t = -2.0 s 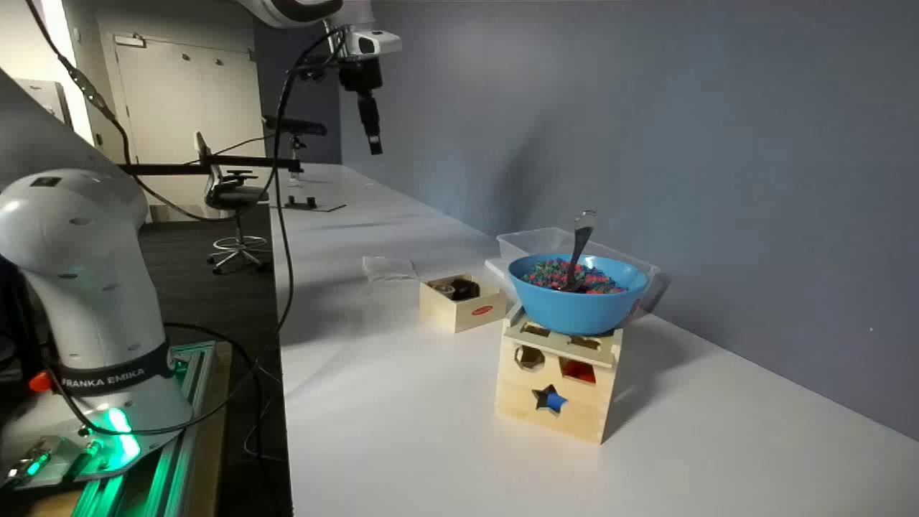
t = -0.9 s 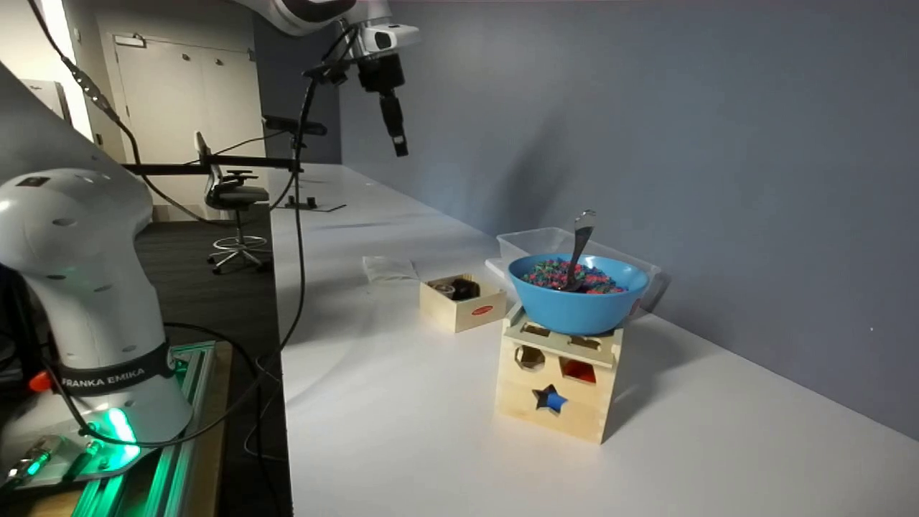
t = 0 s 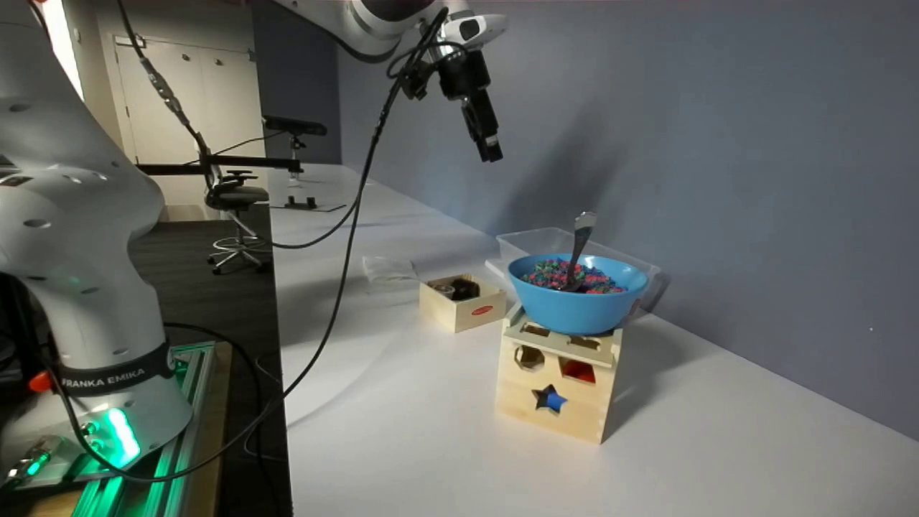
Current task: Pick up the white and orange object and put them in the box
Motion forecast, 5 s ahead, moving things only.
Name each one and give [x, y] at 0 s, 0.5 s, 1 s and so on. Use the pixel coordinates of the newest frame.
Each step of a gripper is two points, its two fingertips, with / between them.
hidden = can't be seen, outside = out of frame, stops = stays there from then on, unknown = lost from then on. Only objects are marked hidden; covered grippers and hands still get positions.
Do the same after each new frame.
gripper: [498, 159]/[490, 160] [499, 158]/[491, 159] [556, 149]/[531, 148] [563, 175]/[534, 162] [570, 178]/[540, 165] [574, 218]/[544, 199] [592, 237]/[562, 220] [587, 251]/[559, 233] [579, 281]/[553, 264] [575, 297]/[551, 279] [567, 305]/[545, 287]

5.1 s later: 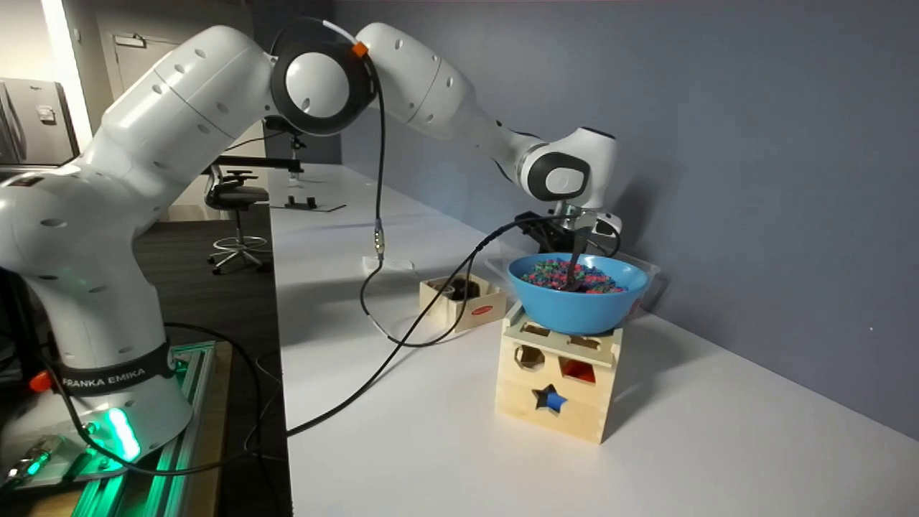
small white block: hidden hidden hidden hidden hidden [444, 267] [446, 270] [460, 281] [463, 285] [457, 290] hidden
gripper: [565, 306]/[545, 288] [559, 301]/[550, 292] [568, 271]/[559, 265] [548, 218]/[537, 214] [487, 232]/[479, 226] [448, 264]/[445, 257] [448, 272]/[445, 265] [465, 281]/[460, 277] [469, 284]/[463, 280] [460, 294]/[455, 289] [454, 300]/[446, 293]

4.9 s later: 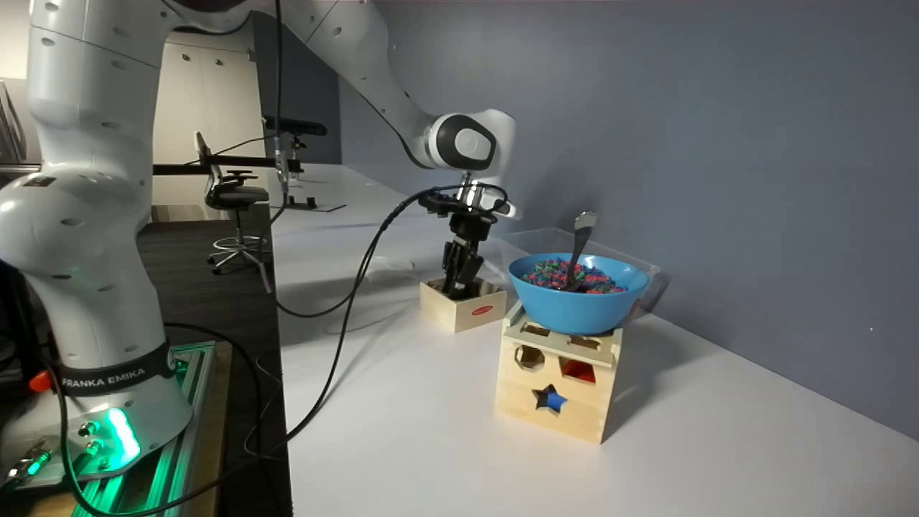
gripper: [455, 299]/[448, 294] [465, 289]/[453, 278] [502, 246]/[491, 237] [550, 234]/[539, 228] [557, 235]/[544, 229] [616, 228]/[587, 225] [625, 228]/[586, 229] [625, 228]/[585, 230] [596, 262]/[559, 258] [586, 280]/[551, 273] [586, 286]/[551, 276]

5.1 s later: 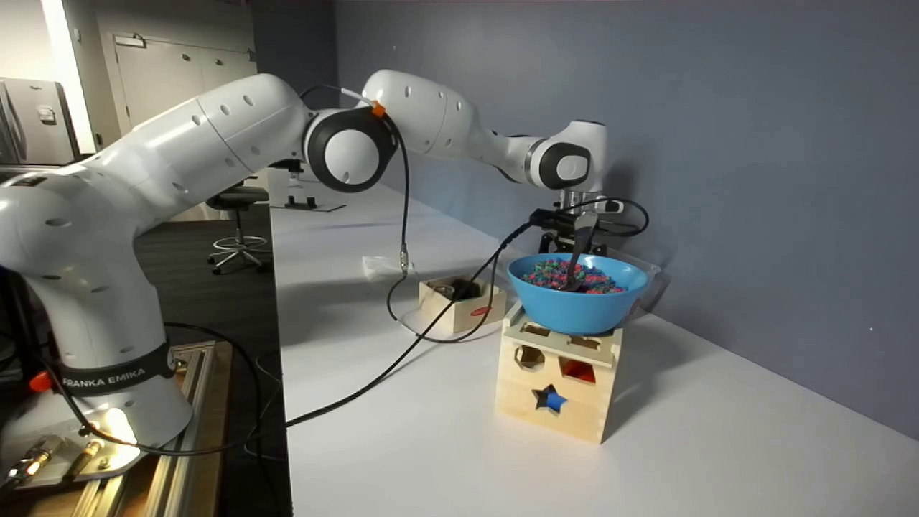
gripper: [586, 287]/[551, 278] [588, 291]/[564, 284] [582, 281]/[576, 279] [589, 278]/[567, 274] [595, 279]/[557, 274] [590, 286]/[555, 279] [582, 288]/[561, 283] [586, 272]/[566, 268] [575, 236]/[554, 234] [542, 222]/[524, 218] [529, 219]/[515, 214]

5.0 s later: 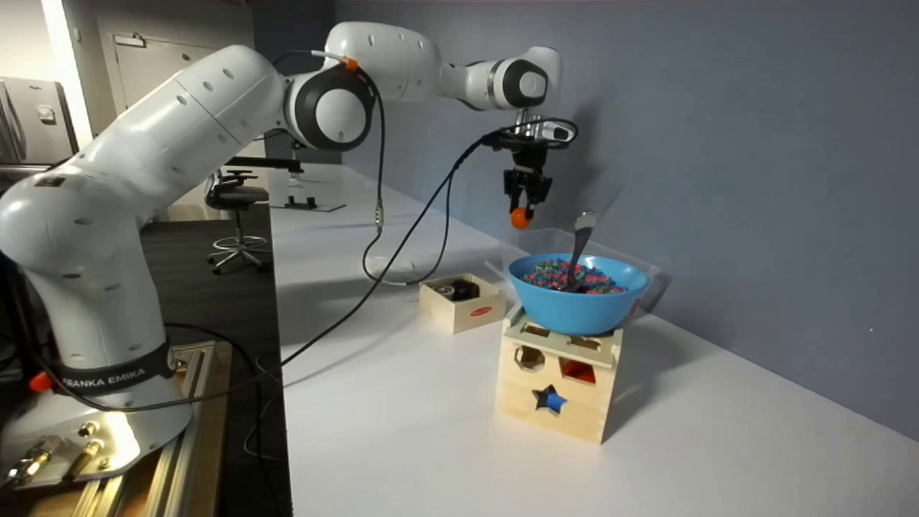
orange ball: [520, 218] [490, 205] [461, 191] [458, 194] [455, 197] [453, 200] [465, 208] [459, 228] [444, 245] [443, 253] [467, 273]
gripper: [529, 219]/[515, 214] [520, 214]/[507, 210] [467, 189]/[460, 188] [455, 196]/[453, 196] [455, 197]/[453, 197] [455, 198]/[454, 198] [470, 207]/[467, 206] [464, 225]/[459, 224] [447, 246]/[444, 245] [445, 251]/[442, 250] [476, 270]/[464, 270]

